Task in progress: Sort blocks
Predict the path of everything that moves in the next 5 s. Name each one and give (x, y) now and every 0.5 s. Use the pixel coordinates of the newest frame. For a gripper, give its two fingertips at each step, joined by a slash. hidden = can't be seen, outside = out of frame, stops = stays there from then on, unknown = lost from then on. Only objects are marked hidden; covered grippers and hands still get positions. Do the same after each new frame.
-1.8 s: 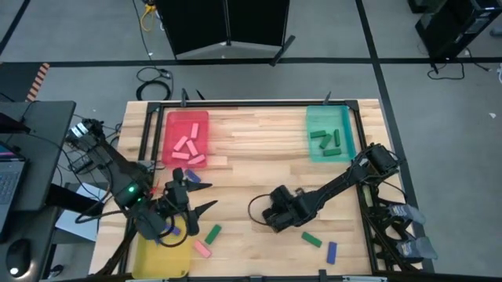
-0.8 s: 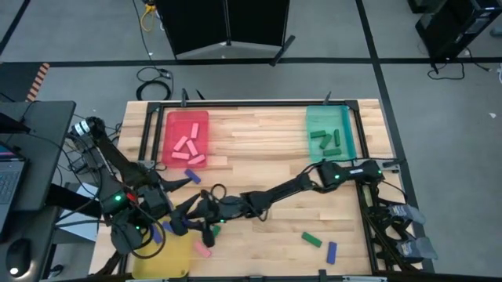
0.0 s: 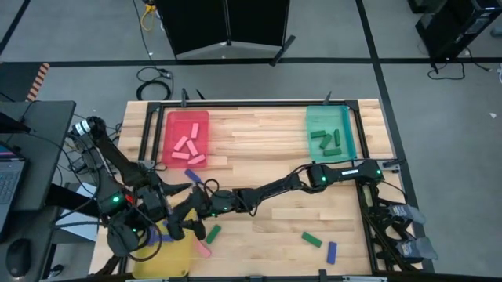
green block: (213, 234) (213, 234) hidden hidden hidden hidden hidden hidden hidden hidden (320, 150)
robot's left gripper: (192, 184)/(199, 199) (211, 191)/(216, 206) (222, 211)/(228, 222) (217, 224)/(226, 236) (212, 225)/(221, 237) (215, 225)/(217, 230) (248, 201)/(250, 206) (289, 156)/(291, 160) (321, 137)/(324, 141) (321, 135)/(327, 143) (329, 142)/(333, 150)
robot's right gripper: (173, 224)/(173, 208) (226, 182)/(230, 171) (285, 171)/(290, 161) (291, 172)/(296, 163) (291, 172)/(296, 163) (291, 172)/(296, 163) (297, 170)/(300, 160) (304, 174)/(307, 162) (303, 179)/(306, 167) (302, 181)/(305, 169) (308, 195)/(310, 181)

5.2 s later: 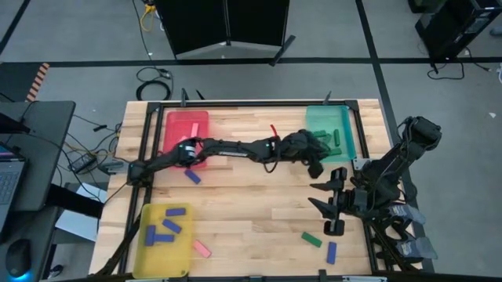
green block: (311, 239) hidden hidden hidden hidden hidden hidden hidden hidden (288, 223) (255, 201)
robot's left gripper: (327, 150)/(329, 154) (277, 153)/(278, 155) (239, 155)/(239, 156) (233, 161)/(233, 162) (233, 161)/(233, 162) (234, 164)/(234, 165) (234, 165)/(234, 166) (234, 166)/(234, 166) (226, 176)/(226, 177) (230, 175)/(230, 176) (228, 168)/(228, 168)
robot's right gripper: (310, 198)/(311, 185) (299, 189)/(303, 179) (278, 202)/(281, 192) (301, 245)/(305, 233) (325, 261)/(337, 254) (314, 246)/(326, 239) (304, 245)/(312, 233) (306, 244)/(314, 233) (307, 243)/(310, 238) (283, 227)/(287, 221) (249, 194)/(252, 188)

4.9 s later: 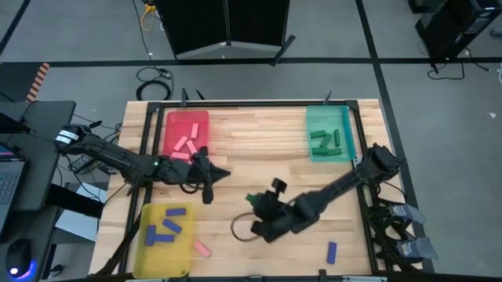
robot's left gripper: (231, 173)/(231, 174) (220, 161)/(221, 164) (211, 165)/(214, 169) (201, 173)/(203, 180) (199, 179)/(196, 188) (200, 177)/(196, 186) (201, 175)/(196, 186) (199, 173)/(193, 185) (200, 174)/(195, 185) (198, 178)/(195, 183) (205, 175)/(203, 180)
robot's right gripper: (253, 203)/(256, 198) (274, 160)/(278, 155) (319, 142)/(325, 140) (305, 139)/(320, 136) (296, 143)/(307, 139) (295, 141)/(306, 137) (295, 142)/(305, 137) stops

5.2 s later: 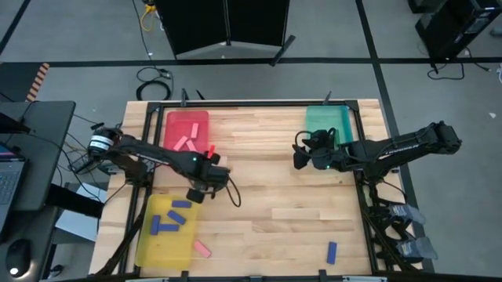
robot's left gripper: (210, 176)/(208, 181) (197, 206)/(195, 212) (178, 221)/(176, 234) (194, 207)/(193, 231) (197, 191)/(200, 215) (195, 187)/(200, 211) stops
robot's right gripper: (293, 146)/(302, 141) (292, 148)/(301, 143) (268, 175)/(273, 165) (231, 218)/(234, 204) (207, 249)/(210, 232) (204, 262)/(208, 244) (206, 264)/(210, 245) (204, 261)/(208, 243) (201, 261)/(206, 243) (207, 254)/(211, 240) (209, 251)/(210, 244)

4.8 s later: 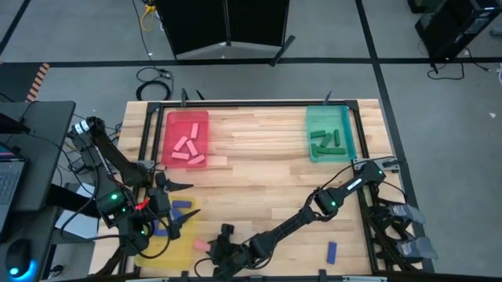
pink block: (203, 246) (206, 246) (202, 201) (187, 139) (194, 138) (198, 138) stops
robot's left gripper: (194, 185)/(201, 209) (195, 187)/(202, 211) (193, 182)/(200, 205) (184, 175)/(194, 200) (184, 178)/(193, 203) (191, 191)/(196, 217) (236, 191)/(240, 216) (274, 203)/(274, 225) (279, 198)/(280, 221) (279, 198)/(279, 221) (261, 181)/(264, 205)
robot's right gripper: (210, 251)/(212, 241) (211, 249)/(211, 242) (201, 205)/(203, 199) (192, 145)/(195, 139) (185, 147)/(192, 134) (203, 180)/(209, 169) (273, 187)/(280, 176) (305, 204)/(309, 191) (309, 257)/(307, 250) (336, 263)/(336, 263) (342, 265)/(342, 265)

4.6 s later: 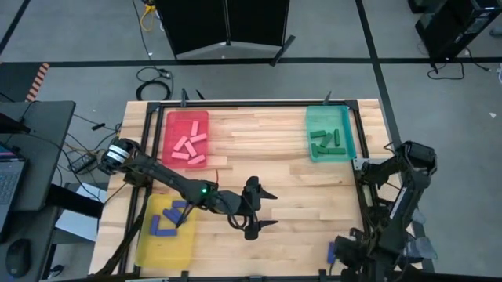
blue block: (332, 252) hidden hidden (308, 216) (308, 216) (308, 216) (303, 216) (297, 215) (292, 215) (240, 216) (199, 217)
robot's left gripper: (278, 197)/(278, 220) (255, 178)/(258, 202) (245, 180)/(249, 202) (254, 187)/(258, 208) (266, 188)/(269, 210) (264, 188)/(266, 209) (254, 185)/(258, 208) (230, 181)/(236, 205) (211, 180)/(218, 206) (200, 184)/(206, 211) (195, 181)/(201, 209)
robot's right gripper: (342, 263)/(342, 263) (340, 264)/(340, 264) (309, 234)/(309, 234) (307, 232)/(307, 232) (311, 223)/(313, 220) (307, 223)/(315, 215) (306, 224)/(316, 216) (307, 221)/(313, 216) (292, 218)/(295, 214) (239, 211)/(240, 205) (193, 223)/(193, 216)

